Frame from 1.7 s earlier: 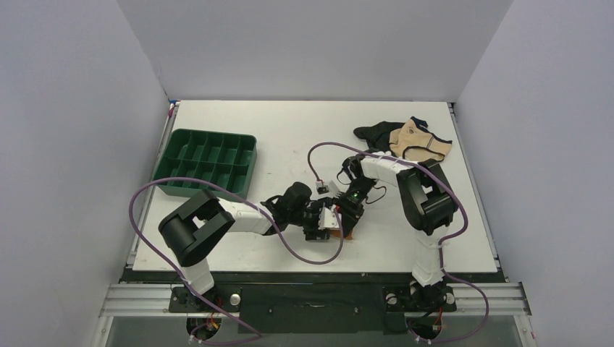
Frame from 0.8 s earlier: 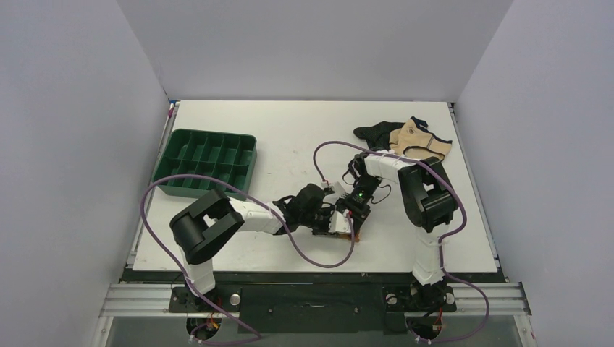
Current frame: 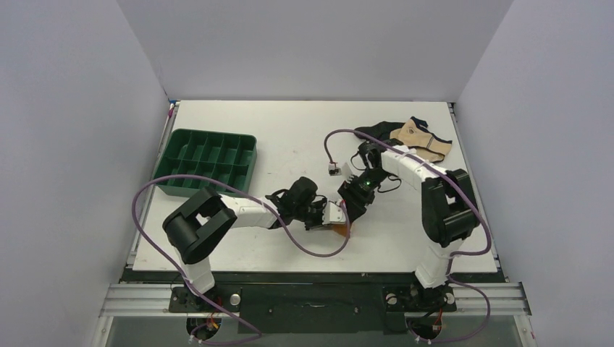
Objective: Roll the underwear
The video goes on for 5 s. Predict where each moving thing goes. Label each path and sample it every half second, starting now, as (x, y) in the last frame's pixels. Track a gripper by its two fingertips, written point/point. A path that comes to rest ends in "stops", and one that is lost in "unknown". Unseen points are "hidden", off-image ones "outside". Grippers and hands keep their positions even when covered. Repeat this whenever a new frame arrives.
orange rolled underwear: (342, 227) (305, 194) (267, 161) (225, 153) (232, 162) (239, 168) hidden hidden (251, 168) (253, 168) (256, 166)
green compartment tray: (206, 163) (206, 164) (206, 165) (206, 165) (206, 165) (206, 165) (206, 165) (208, 164) (212, 164) (215, 163) (219, 163)
robot's left gripper: (330, 220)/(330, 224) (314, 203)/(315, 208) (267, 163)/(270, 167) (206, 162)/(211, 163) (209, 177)/(214, 178) (220, 175)/(224, 177) (224, 176)/(229, 178) (229, 176)/(234, 178) (235, 175)/(240, 177) (241, 175)/(245, 176) (245, 174)/(249, 175)
robot's right gripper: (349, 221)/(353, 213) (358, 206)/(364, 196) (360, 206)/(367, 196) (360, 204)/(367, 194) (361, 204)/(367, 194) (362, 203)/(368, 194) (362, 203)/(369, 194) (363, 203)/(369, 193) (363, 203)/(370, 194) (361, 205)/(368, 196) (320, 197)/(328, 190)

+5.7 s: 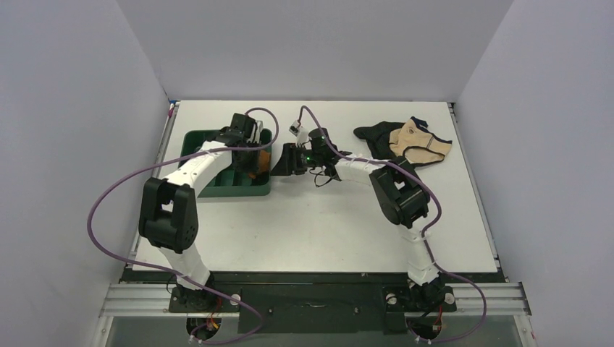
orange rolled underwear: (261, 163) (262, 165) (263, 167) (259, 178) (260, 182) stops
robot's left gripper: (253, 173)/(258, 173) (254, 173)/(259, 173) (257, 176)/(262, 177) (259, 183)/(264, 183) (262, 191)/(266, 191) (258, 186)/(270, 187) (256, 182)/(270, 184) (253, 177)/(269, 181) (253, 178)/(265, 181) (259, 187)/(264, 188) (256, 185)/(267, 188)
robot's right gripper: (270, 174)/(278, 173) (264, 171)/(270, 172) (264, 171)/(270, 172) (264, 168)/(270, 170) (276, 169)/(283, 169) (289, 169)/(296, 168) (293, 172)/(300, 170) (300, 168)/(307, 167) (305, 167)/(313, 165) (312, 167)/(320, 164) (326, 160)/(336, 155)

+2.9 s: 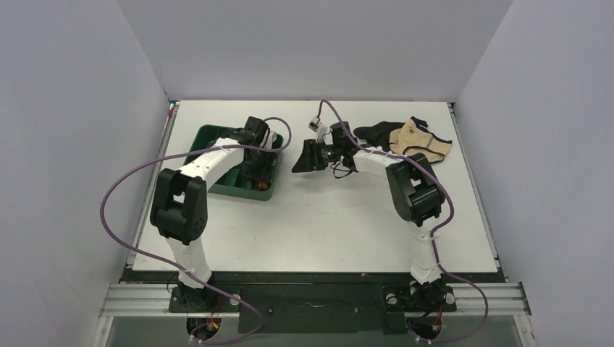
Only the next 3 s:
robot's left gripper: (256, 182)/(270, 184) (255, 180)/(270, 183) (251, 176)/(267, 180) (258, 186)/(263, 187) (257, 187)/(266, 189) (247, 169)/(267, 176) (217, 159)/(246, 161)
robot's right gripper: (292, 171)/(299, 169) (297, 172)/(304, 170) (303, 166)/(311, 163) (310, 167)/(318, 165) (318, 166)/(327, 163) (359, 148)/(373, 141) (397, 153)/(420, 147)

